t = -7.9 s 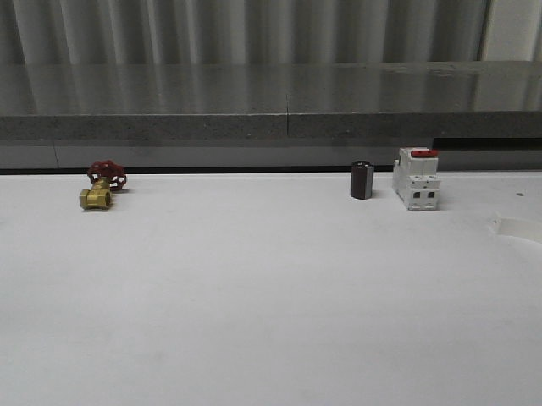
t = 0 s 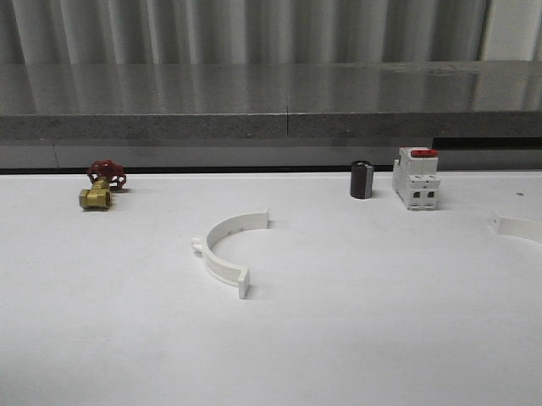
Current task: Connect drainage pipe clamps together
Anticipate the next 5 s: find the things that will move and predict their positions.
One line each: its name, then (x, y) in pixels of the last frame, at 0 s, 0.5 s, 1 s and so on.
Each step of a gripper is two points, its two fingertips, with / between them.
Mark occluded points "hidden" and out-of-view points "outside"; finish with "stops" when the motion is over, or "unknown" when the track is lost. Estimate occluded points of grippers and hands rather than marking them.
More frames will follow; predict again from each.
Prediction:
white half-ring pipe clamp: (535, 240) (535, 240) (535, 240) (535, 240) (535, 240) (535, 240) (535, 240) (535, 240) (480, 202) (401, 225) (320, 254)
robot's right gripper: outside outside outside outside outside outside outside outside (516, 206)/(539, 208) (376, 218)/(396, 219) (333, 257)/(352, 258)

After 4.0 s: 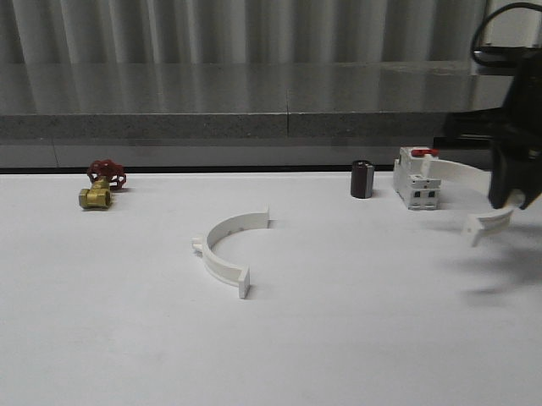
white half-ring pipe clamp: (476, 199) (395, 227) (314, 256) (306, 254) (299, 252) (295, 251) (289, 250) stops
robot's right gripper: (504, 204)/(527, 207) (369, 220)/(389, 220) (332, 257)/(352, 258) (329, 257)/(348, 259) (320, 256)/(339, 258) (316, 254)/(335, 257) (309, 259)/(327, 263) (302, 259)/(325, 263) (279, 251)/(331, 262) (303, 186)/(360, 191) (430, 8)/(500, 4)

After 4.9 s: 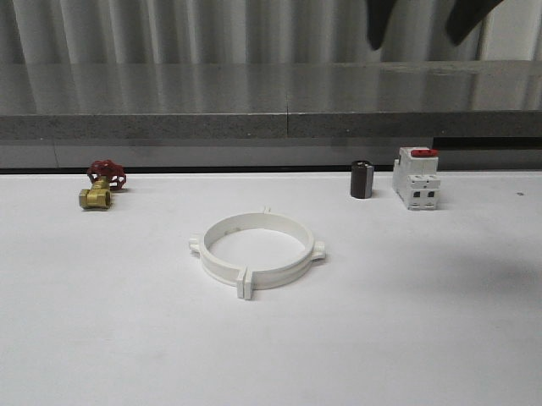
robot's right gripper: (385, 34)/(452, 33) outside outside outside outside outside outside stops

